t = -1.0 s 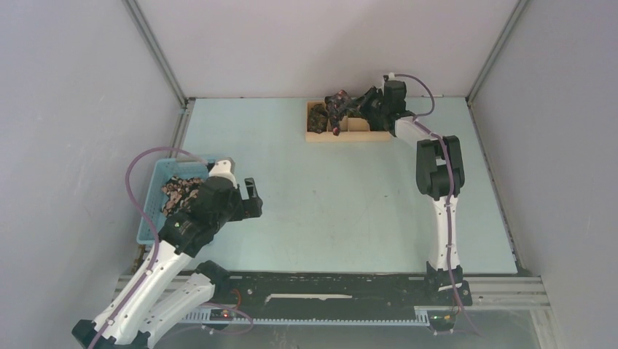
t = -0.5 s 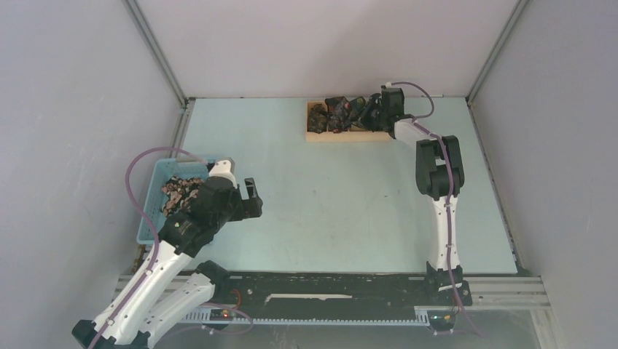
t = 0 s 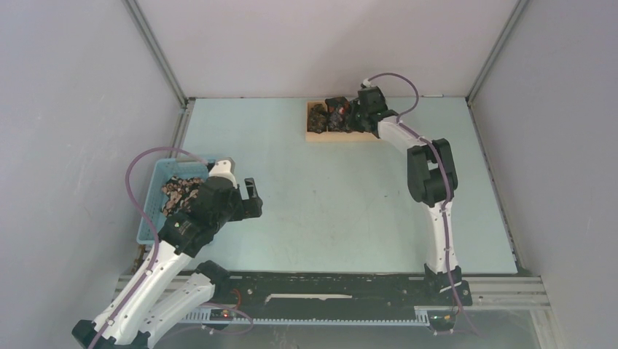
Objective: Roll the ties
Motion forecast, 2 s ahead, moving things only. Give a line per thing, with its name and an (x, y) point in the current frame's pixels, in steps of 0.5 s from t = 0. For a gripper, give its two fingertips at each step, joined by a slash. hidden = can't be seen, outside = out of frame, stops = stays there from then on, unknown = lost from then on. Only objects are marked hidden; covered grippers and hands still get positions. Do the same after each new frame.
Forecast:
robot's right gripper: (347, 127)/(347, 127) (342, 128)/(342, 128) (344, 129)/(344, 129) (343, 131)/(349, 131) (344, 113)/(355, 113)

